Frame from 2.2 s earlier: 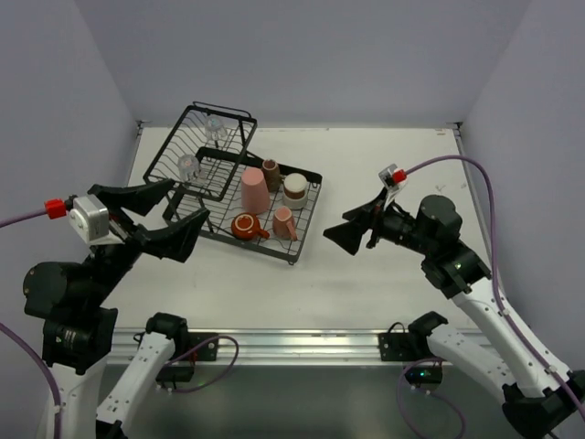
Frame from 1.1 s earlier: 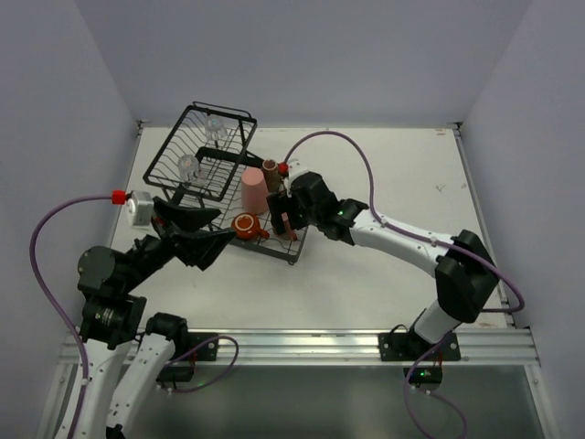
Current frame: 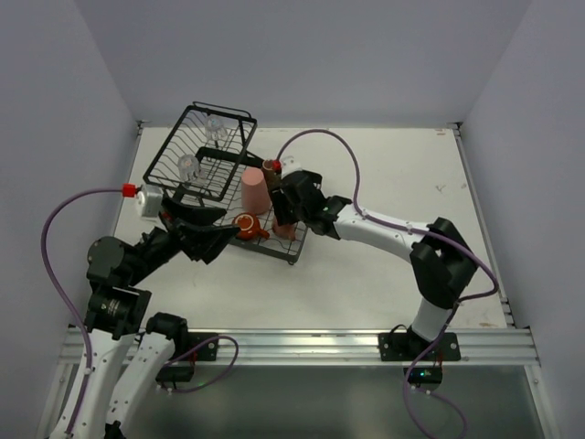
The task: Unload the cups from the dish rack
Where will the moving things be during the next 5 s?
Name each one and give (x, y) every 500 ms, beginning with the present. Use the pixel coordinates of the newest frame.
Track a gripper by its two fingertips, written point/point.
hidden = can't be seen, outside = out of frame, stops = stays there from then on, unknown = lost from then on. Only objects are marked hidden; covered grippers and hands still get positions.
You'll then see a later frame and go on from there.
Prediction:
small pink mug with handle: (284, 225) (288, 211) (298, 207) (308, 204) (308, 204) (310, 228) hidden hidden hidden (243, 284) (243, 284)
robot's left gripper: (226, 210)/(239, 226) (245, 206)/(254, 216) (270, 217)/(282, 222) (279, 210)/(294, 213) (295, 201)/(303, 203) (302, 214)/(302, 214) (289, 267)/(289, 267) (260, 280)/(260, 280) (257, 282)/(259, 283) (246, 273)/(265, 279) (236, 229)/(271, 236)
robot's right gripper: (276, 211)/(290, 206) (298, 188)/(312, 187) (305, 194)/(314, 196) (325, 189)/(330, 191) (323, 195)/(326, 197) (322, 198)/(325, 201) (340, 205)/(352, 204) (342, 211)/(359, 211) (339, 214)/(356, 214) (329, 219)/(347, 218) (297, 222)/(316, 217)

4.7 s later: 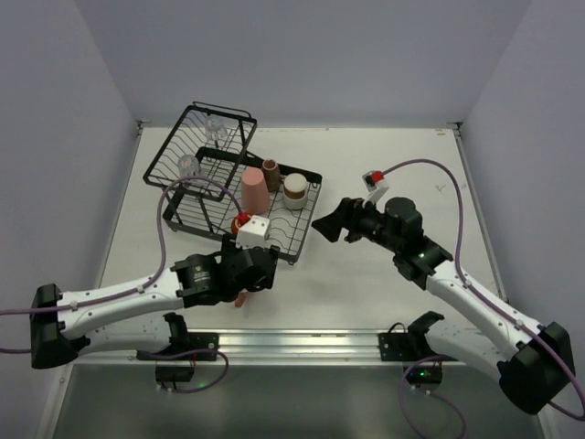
cream cup with brown band: (294, 190) (294, 190) hidden (294, 190) hidden hidden (294, 190) (294, 190) (304, 168) (322, 178) (334, 183)
robot's left gripper: (242, 258)/(271, 266) (217, 217)/(251, 222) (207, 217)/(242, 223) (275, 212)/(309, 224) (288, 185)/(318, 192) (284, 179)/(314, 185) (280, 180)/(309, 186) (287, 177)/(309, 182) (288, 147)/(313, 151) (302, 167)/(321, 171) (312, 175)/(330, 180)
robot's right gripper: (313, 222)/(331, 218) (280, 223)/(299, 217) (271, 210)/(285, 203) (342, 187)/(357, 186) (362, 200)/(376, 202) (360, 201)/(373, 202) (357, 200)/(370, 201) (356, 199)/(369, 200) (336, 201)/(349, 202) (336, 197)/(340, 194) (338, 196)/(338, 196)

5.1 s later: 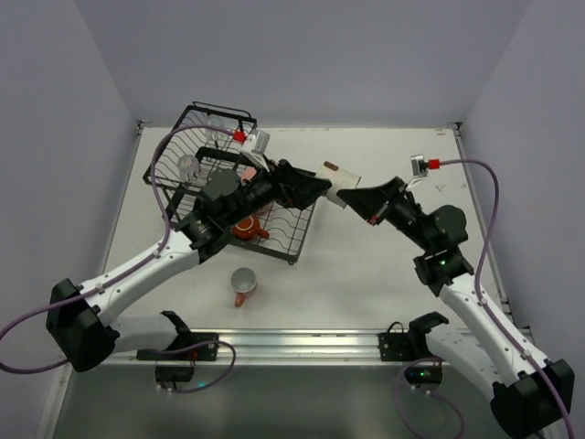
cream cup with brown band: (337, 184) (355, 144) (362, 156) (361, 168) stops
round red-orange mug: (248, 227) (248, 227) (248, 227) (248, 227) (248, 227) (248, 227) (248, 227) (248, 227) (248, 227) (248, 220) (262, 222)
robot's left gripper: (309, 175)/(329, 182) (232, 166)/(265, 179) (205, 198)/(240, 210) (207, 203)/(241, 215) (207, 203)/(241, 215) (206, 203)/(241, 213) (205, 203)/(240, 213) (206, 206)/(241, 216) (209, 206)/(243, 217) stops
robot's right gripper: (340, 191)/(340, 191) (354, 146)/(355, 147) (355, 151)/(355, 151) (353, 170)/(354, 169) (348, 167)/(354, 165) (341, 130)/(370, 126) (285, 222)/(295, 213) (273, 231)/(283, 223) (260, 236)/(269, 227) (258, 235)/(265, 229) (270, 236)/(272, 234)

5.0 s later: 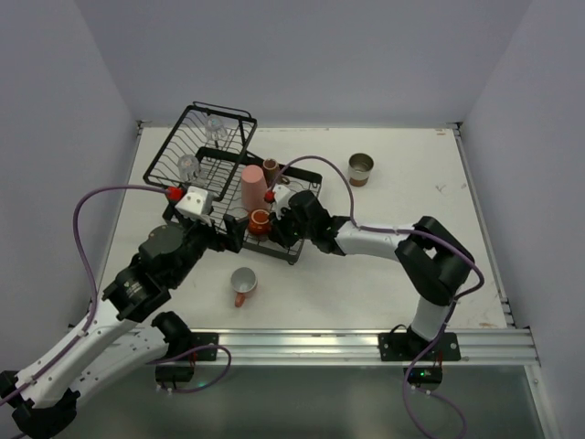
round red-orange mug: (261, 222) (280, 215) (320, 205) (321, 211) (323, 219) (317, 265) (307, 293) hidden (305, 290) stops
robot's left gripper: (213, 208)/(247, 219) (235, 206)/(264, 218) (290, 207)/(306, 216) (326, 217)/(329, 219) (341, 221)/(343, 222) (327, 272)/(329, 274) (313, 305)/(314, 306) (304, 291)/(319, 310) (299, 240)/(328, 263) (206, 202)/(243, 214) (178, 202)/(216, 209)
robot's right gripper: (270, 236)/(272, 234) (287, 231)/(289, 229) (327, 226)/(328, 225) (327, 234)/(327, 233) (346, 230)/(362, 228) (394, 224)/(415, 232) (401, 223)/(422, 231) (396, 223)/(418, 231) (371, 221)/(394, 222) (288, 215)/(311, 203) (244, 186)/(266, 172)

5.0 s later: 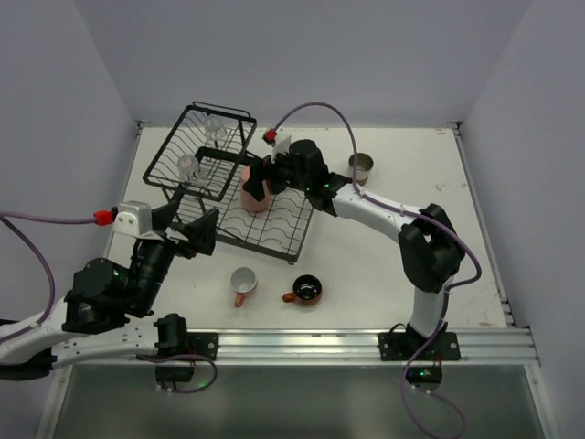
tall pink tumbler: (255, 188) (255, 188) (258, 193) (309, 190) (361, 195) (372, 198) (369, 198) (365, 196) (358, 186) hidden (342, 245)
robot's left gripper: (178, 202)/(216, 209) (189, 202)/(227, 211) (201, 202)/(239, 212) (257, 199)/(292, 218) (343, 197)/(369, 214) (335, 187)/(361, 194) (350, 204)/(368, 209) (360, 210)/(360, 210) (357, 205)/(357, 206) (347, 256)/(348, 257) (338, 257)/(339, 258)
robot's right gripper: (244, 186)/(266, 172) (237, 184)/(260, 170) (246, 185)/(263, 175) (298, 182)/(316, 175) (390, 188)/(396, 190) (394, 190)/(394, 194) (395, 189)/(394, 193) (393, 192)/(392, 200) (403, 184)/(416, 196) (418, 180)/(438, 197) (419, 182)/(440, 198)

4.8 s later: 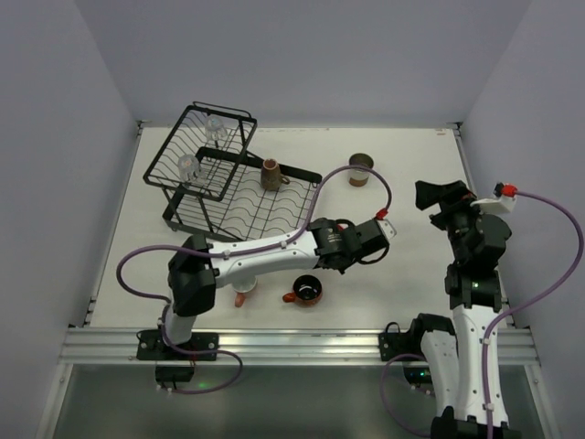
robot's left gripper: (338, 254)/(338, 255) (333, 260)/(334, 261) (329, 267)/(330, 268) (326, 256)/(333, 272) (327, 226)/(345, 256) (280, 155)/(317, 173) (275, 170)/(306, 180) (268, 170)/(296, 174) (264, 166)/(293, 167) (259, 168)/(287, 168) (257, 165)/(282, 166)
robot's right gripper: (420, 181)/(440, 198) (419, 183)/(439, 199) (417, 184)/(437, 200) (417, 184)/(437, 200) (411, 186)/(431, 200) (401, 187)/(420, 198) (384, 189)/(404, 197) (379, 190)/(398, 196) (375, 192)/(393, 195) (373, 194)/(390, 196) (371, 196)/(388, 198)

